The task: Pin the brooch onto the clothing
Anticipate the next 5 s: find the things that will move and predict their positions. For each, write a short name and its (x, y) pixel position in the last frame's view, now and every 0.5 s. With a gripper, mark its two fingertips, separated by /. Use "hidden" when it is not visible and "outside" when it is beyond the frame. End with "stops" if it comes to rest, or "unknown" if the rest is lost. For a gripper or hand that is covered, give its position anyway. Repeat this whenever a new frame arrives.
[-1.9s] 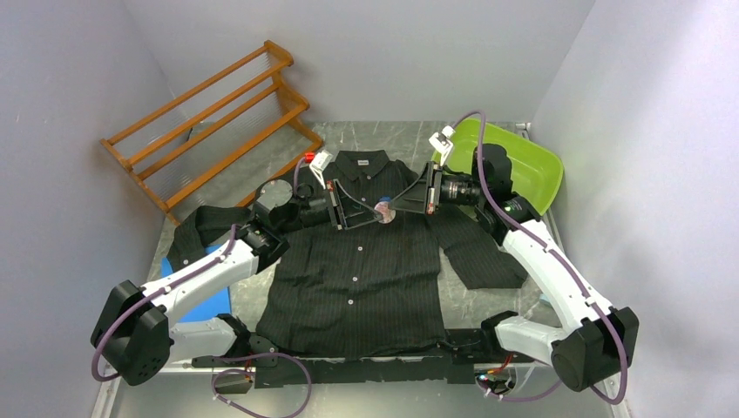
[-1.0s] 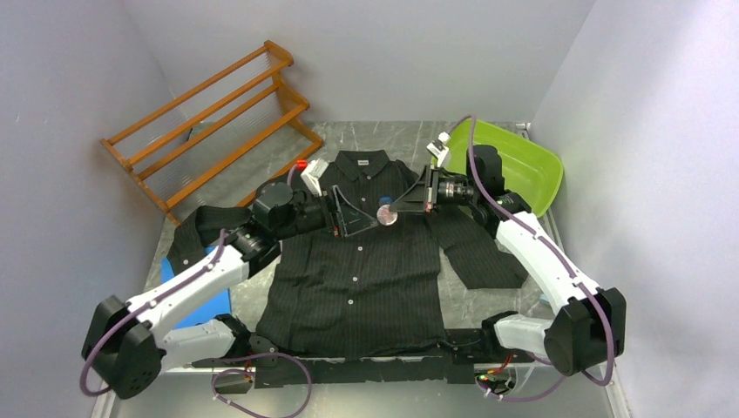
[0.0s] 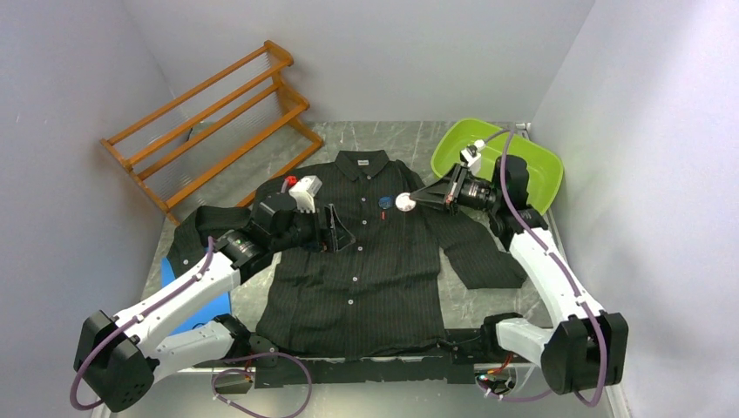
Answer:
round pink brooch: (405, 202) (392, 213) (376, 215) (372, 218) (374, 225) (384, 221) (393, 210) hidden hidden hidden hidden
robot's left gripper: (331, 236)/(353, 238) (326, 246)/(349, 248) (333, 249)/(355, 250) (333, 261)/(354, 261) (331, 262)/(352, 262) (326, 262)/(348, 261) (324, 262)/(347, 261) (332, 245)/(353, 246) (348, 217)/(367, 222) (374, 210)/(385, 227) (383, 202)/(394, 218)
robot's right gripper: (411, 196)/(411, 196) (397, 208)/(397, 209) (380, 208)/(380, 208) (377, 214)/(377, 214) (379, 222)/(379, 223) (394, 220)/(395, 220) (398, 204)/(398, 204) (395, 202)/(395, 202) (398, 201)/(398, 201) stops

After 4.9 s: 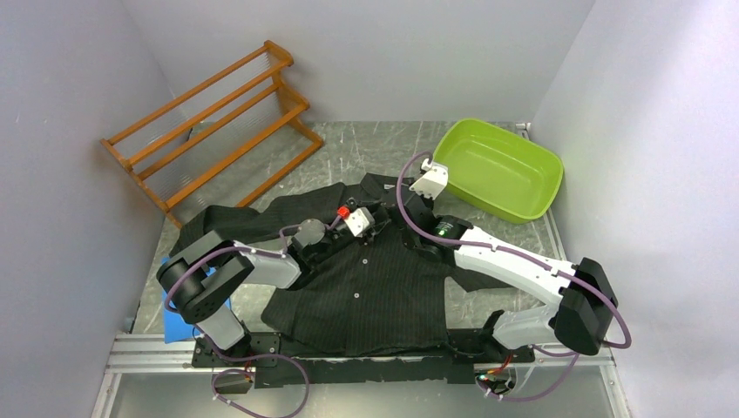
robot's left gripper: (383, 203)/(393, 218) (381, 199)/(396, 219) (380, 205)/(393, 223) (395, 204)/(406, 220) (397, 197)/(408, 210) (402, 203)/(402, 203) (394, 195)/(394, 195) (385, 195)/(385, 195) stops
robot's right gripper: (401, 199)/(401, 199) (401, 199)/(402, 199) (408, 197)/(408, 197) (406, 198)/(406, 198) (406, 198)/(406, 198) (404, 196)/(405, 196) (388, 188)/(415, 191) (393, 204)/(408, 199) (387, 209)/(394, 206) (389, 209)/(402, 203) (386, 211)/(387, 210)

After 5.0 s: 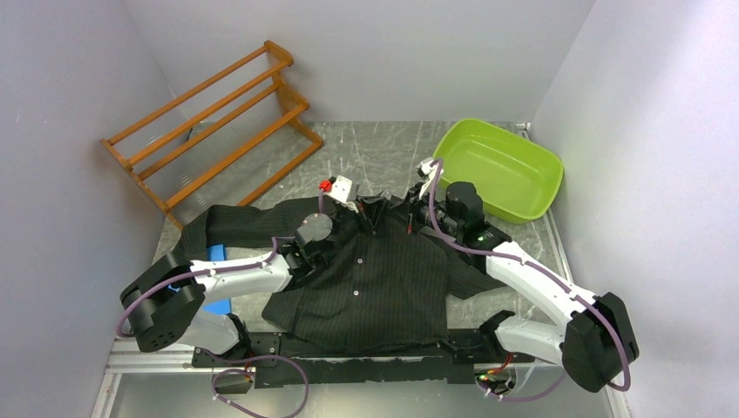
round pink brooch: hidden hidden (376, 199) (378, 203) (381, 205) (381, 205) (382, 206) (384, 210) (385, 214) (387, 218) (389, 219)
robot's left gripper: (385, 197)/(385, 197) (386, 196)/(386, 196) (378, 197)/(378, 197) (376, 207)/(376, 207) (378, 207)/(378, 207) (378, 207)/(378, 207) (379, 208)/(379, 208) (381, 211)/(381, 211) (382, 215)/(382, 215) (384, 221)/(384, 221) (385, 221)/(385, 221)
robot's right gripper: (385, 211)/(386, 210) (379, 219)/(395, 206) (395, 213)/(412, 192) (389, 217)/(395, 200) (385, 214)/(386, 206) (382, 210)/(382, 209) (381, 217)/(382, 206) (385, 219)/(387, 208) (395, 229)/(405, 195) (389, 237)/(391, 207) (386, 230)/(385, 216)

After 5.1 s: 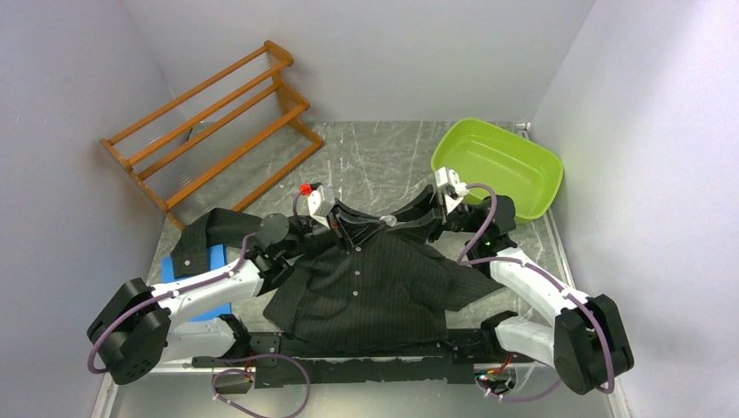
round pink brooch: (389, 219) (389, 219) (389, 219) (389, 220) (387, 217) (384, 213) (382, 215) (380, 216) hidden hidden (372, 312)
robot's left gripper: (385, 221)/(385, 221) (385, 220)/(385, 220) (386, 221)/(386, 221) (386, 221)/(386, 221) (385, 218)/(385, 218) (383, 213)/(383, 213) (379, 216)/(379, 216) (376, 218)/(376, 218) (377, 223)/(377, 223) (377, 235)/(379, 264) (354, 210)/(373, 243)
robot's right gripper: (386, 230)/(385, 218) (387, 231)/(387, 218) (386, 229)/(386, 218) (387, 227)/(387, 222) (385, 221)/(386, 219) (385, 214)/(385, 213) (383, 217)/(384, 215) (386, 223)/(389, 203) (391, 213)/(405, 185) (397, 207)/(419, 195) (401, 218)/(424, 212)

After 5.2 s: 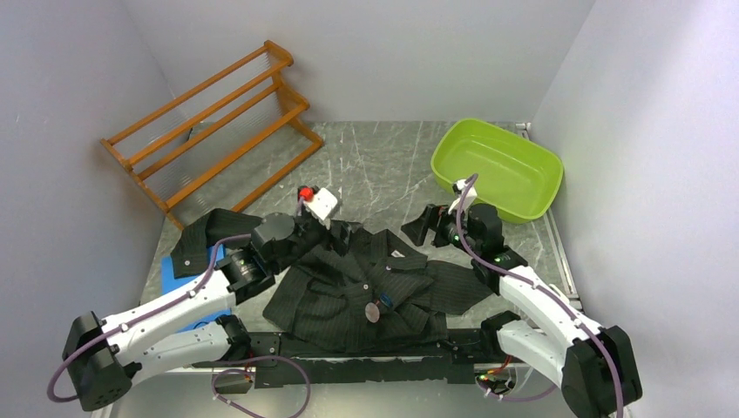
round pink brooch: (372, 312) (371, 312) (371, 313) (382, 296) (392, 264) (390, 256) (386, 256) (379, 259) (378, 260) (378, 260) (379, 249)
dark pinstriped shirt: (349, 288) (349, 285) (349, 282) (349, 274) (348, 268) stops
round blue badge: (386, 300) (386, 300) (386, 300) (394, 281) (396, 252) (391, 246) (385, 246) (378, 246) (376, 246) (376, 246) (375, 233)
robot's left gripper: (335, 200)/(361, 223) (302, 216)/(330, 219) (311, 224)/(328, 224) (304, 220)/(304, 220) (288, 206)/(288, 206) (275, 205)/(275, 205) (261, 205)/(261, 205) (236, 213)/(258, 205) (283, 193)/(309, 192) (308, 202)/(333, 200) (305, 210)/(330, 209)
robot's right gripper: (403, 226)/(427, 223) (409, 253)/(433, 257) (408, 256)/(418, 258) (409, 223)/(410, 223) (391, 183)/(398, 182) (404, 194)/(426, 193) (441, 233)/(456, 239) (459, 221)/(473, 230) (399, 192)/(415, 190) (370, 198)/(382, 197) (365, 196)/(365, 196)

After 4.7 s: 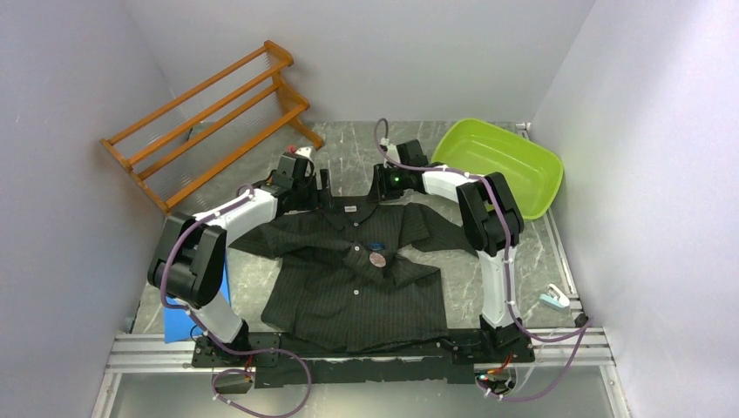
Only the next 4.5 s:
round pink brooch: (378, 260) (380, 238) (387, 213) (387, 212) (387, 212) (387, 212) (387, 212) (379, 224) (371, 236) (371, 237)
dark pinstriped shirt: (345, 268) (346, 261) (349, 252) (349, 252) (349, 252) (349, 252) (349, 251) (349, 254) stops
round blue badge: (376, 246) (374, 222) (387, 193) (387, 193) (387, 193) (387, 193) (387, 193) (379, 203) (370, 214) (369, 215)
robot's left gripper: (307, 204)/(332, 202) (300, 201)/(325, 199) (291, 196)/(319, 194) (267, 225)/(292, 216) (230, 245)/(253, 226) (236, 244)/(251, 230) (233, 235)/(233, 235) (210, 235)/(210, 235) (185, 244)/(185, 244) (191, 237)/(209, 209)
robot's right gripper: (367, 201)/(373, 200) (359, 168)/(359, 168) (383, 133)/(399, 136) (419, 162)/(437, 167) (446, 229)/(463, 236) (454, 233)/(454, 233) (481, 224)/(481, 224) (510, 225)/(510, 225) (525, 231)/(526, 232) (494, 194)/(520, 216)

